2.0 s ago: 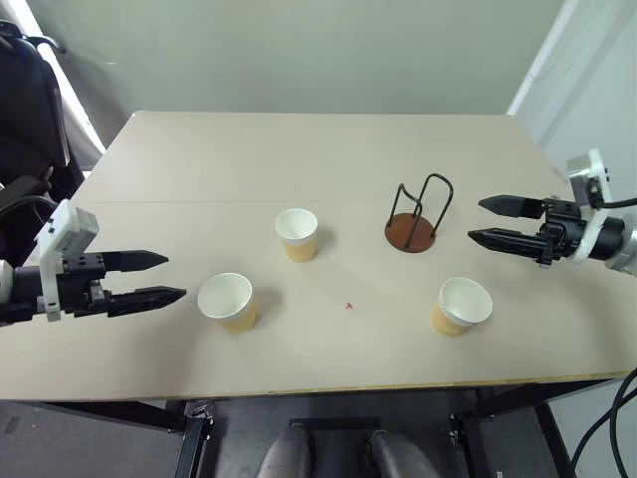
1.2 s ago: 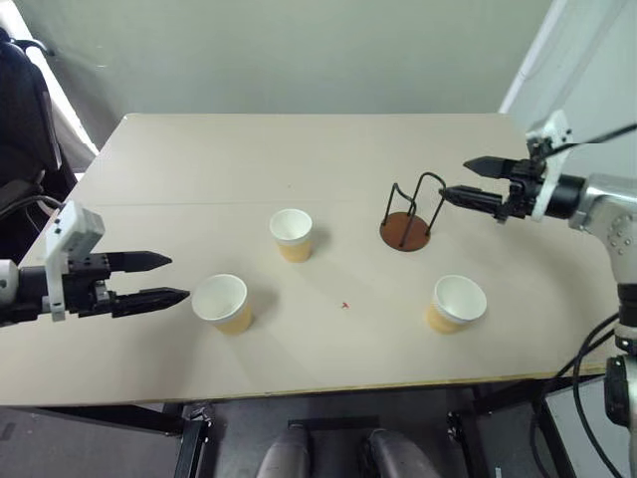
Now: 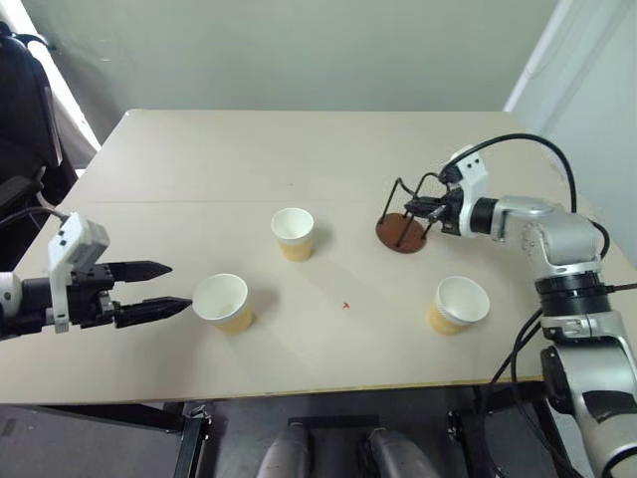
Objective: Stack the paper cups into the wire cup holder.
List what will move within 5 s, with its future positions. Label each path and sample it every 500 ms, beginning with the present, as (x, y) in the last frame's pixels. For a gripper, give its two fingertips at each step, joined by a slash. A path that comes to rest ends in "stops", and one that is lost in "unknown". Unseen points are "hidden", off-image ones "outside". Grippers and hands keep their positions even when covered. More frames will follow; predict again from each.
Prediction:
wire cup holder with wooden base: (409, 215) (343, 274) (344, 290) stops
tan paper cup: (457, 305) (457, 305) (457, 305) (457, 305) (457, 305) (457, 305) (457, 305) (436, 292) (401, 271) (365, 250) (356, 254)
left gripper: (173, 269)/(193, 302) (178, 267)/(197, 298) (177, 274)/(197, 305) (182, 264)/(200, 299) (195, 246)/(208, 287) (220, 249)/(227, 294) (220, 252)/(229, 297) (214, 251)/(225, 296) (206, 253)/(219, 297) (199, 255)/(213, 298) (200, 269)/(212, 310)
right gripper: (409, 202)/(404, 206) (356, 271)/(357, 280) (351, 292)/(352, 300) (380, 274)/(382, 299) (448, 246)/(448, 291) (459, 273)/(462, 326) (445, 301)/(448, 339) (428, 295)/(427, 321) (402, 274)/(397, 297) (376, 252)/(366, 274) (384, 239)/(377, 267)

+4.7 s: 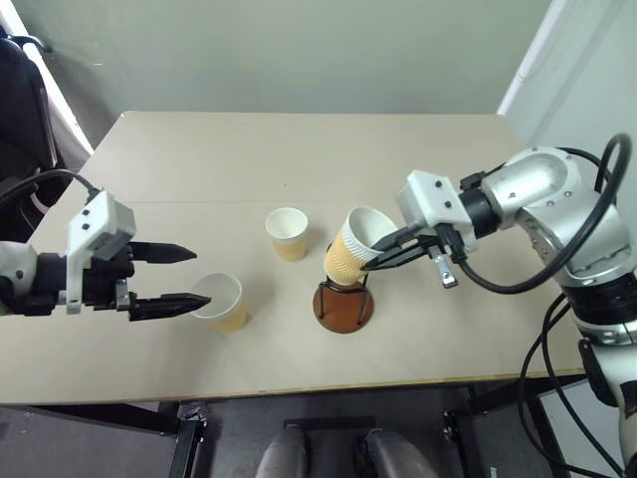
wire cup holder with wooden base: (347, 288) (347, 288) (347, 288) (347, 288) (347, 288) (347, 288) (347, 288) (347, 288) (356, 287) (363, 287) (363, 287)
tan paper cup: (359, 246) (354, 260) (349, 273) (345, 284) (348, 284) (350, 284) (350, 284) (350, 284) (359, 283) (365, 283) (365, 283)
tan paper cup: (224, 303) (220, 304) (215, 306) (212, 307) (254, 239) (302, 209) (333, 232) (346, 251) (355, 267) (364, 276) (367, 276)
tan paper cup: (293, 234) (293, 234) (293, 234) (293, 234) (293, 234) (293, 234) (293, 234) (300, 234) (302, 234) (303, 233) (306, 230)
left gripper: (197, 256)/(212, 300) (201, 278)/(211, 316) (206, 300)/(211, 332) (211, 320)/(211, 341) (244, 245)/(247, 260) (287, 209)/(292, 221) (318, 231)/(322, 244) (332, 246)/(331, 259) (312, 222)/(311, 251) (301, 212)/(299, 246) (309, 229)/(309, 246)
right gripper: (371, 248)/(360, 269) (392, 234)/(388, 266) (412, 220)/(416, 264) (431, 208)/(439, 262) (441, 204)/(445, 258) (448, 206)/(448, 260) (454, 210)/(450, 264) stops

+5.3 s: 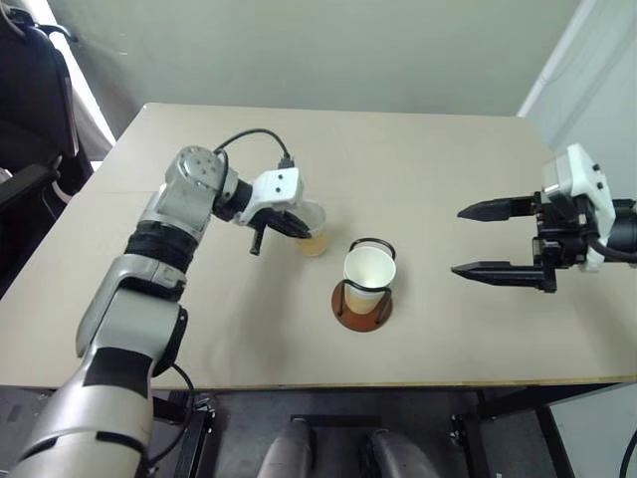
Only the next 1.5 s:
tan paper cup: (308, 228) (394, 176) (373, 236) (371, 270)
left gripper: (311, 230)/(312, 238) (380, 180)/(383, 195) (364, 239)/(365, 252) (383, 228)/(355, 276)

